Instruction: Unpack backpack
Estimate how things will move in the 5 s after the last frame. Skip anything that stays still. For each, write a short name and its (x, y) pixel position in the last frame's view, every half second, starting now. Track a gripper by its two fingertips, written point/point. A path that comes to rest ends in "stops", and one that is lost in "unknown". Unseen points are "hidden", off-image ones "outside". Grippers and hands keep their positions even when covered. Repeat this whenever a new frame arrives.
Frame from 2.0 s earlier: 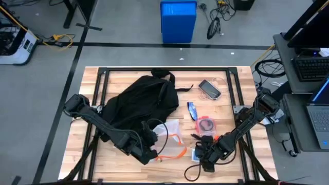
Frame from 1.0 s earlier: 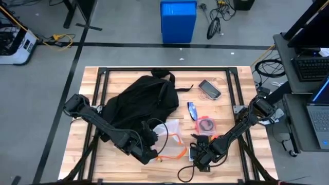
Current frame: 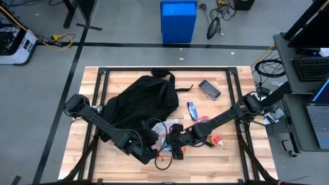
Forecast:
right gripper: (171, 139)/(170, 151) (184, 140)/(182, 152) (196, 139)/(194, 153) (202, 137)/(200, 150) (203, 135)/(201, 147) (201, 135)/(200, 147) (201, 136)/(200, 146) (201, 136)/(200, 146) (201, 137)/(200, 145) stops

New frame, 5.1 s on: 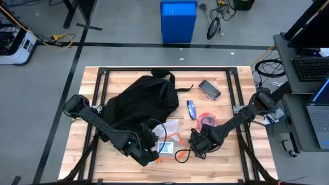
right gripper: (201, 139)/(200, 145) (200, 138)/(200, 146) (200, 138)/(200, 146) (200, 140)/(200, 146) (200, 143)/(200, 147) (201, 145)/(200, 149) (200, 144)/(199, 151) (200, 146)/(200, 151) (201, 149)/(200, 152) (202, 151)/(202, 155) (203, 150)/(202, 157)

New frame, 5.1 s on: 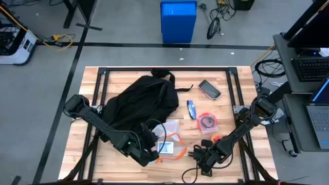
right gripper: (203, 150)/(202, 157) (203, 150)/(202, 157) (203, 148)/(202, 156) (201, 149)/(200, 154) (199, 150)/(199, 153) (192, 149)/(191, 152) (184, 148)/(184, 151) (179, 146)/(179, 149) (177, 143)/(178, 146) (184, 144)/(185, 148) (194, 146)/(194, 153)

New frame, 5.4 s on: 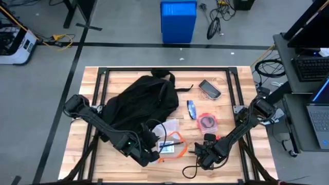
black pen: (200, 153) (200, 153) (197, 157) (177, 141) (172, 140) (169, 142) (166, 144) stops
right gripper: (202, 147)/(200, 156) (200, 150)/(199, 156) (199, 156)/(198, 158) (179, 141)/(178, 143) (176, 139)/(175, 143) (182, 123)/(182, 131) (188, 107)/(188, 118) (190, 103)/(192, 115) (190, 104)/(192, 115) (190, 106)/(192, 115) (189, 108)/(192, 115)

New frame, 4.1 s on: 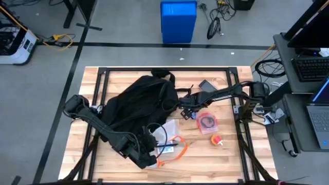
blue and white packet: (191, 109) (191, 110) (192, 111) (192, 112) hidden (171, 144) (167, 144) (165, 144) stops
right gripper: (190, 104)/(192, 115) (189, 106)/(192, 115) (189, 108)/(192, 115) (187, 115)/(189, 121) (181, 129)/(183, 134) (175, 140)/(176, 145) (176, 141)/(176, 148) (185, 139)/(184, 149) (199, 138)/(197, 150) (213, 137)/(209, 149) (217, 136)/(213, 147)

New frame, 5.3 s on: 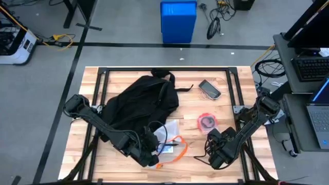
small red and white item: hidden hidden hidden (180, 146) (167, 145) (162, 145) hidden hidden hidden hidden hidden
right gripper: (218, 136)/(214, 146) (218, 137)/(215, 144) (212, 142)/(209, 149) (182, 143)/(180, 150) (168, 142)/(166, 149) (164, 141)/(162, 151) (193, 141)/(190, 151) (207, 140)/(203, 151) (210, 140)/(205, 150) stops

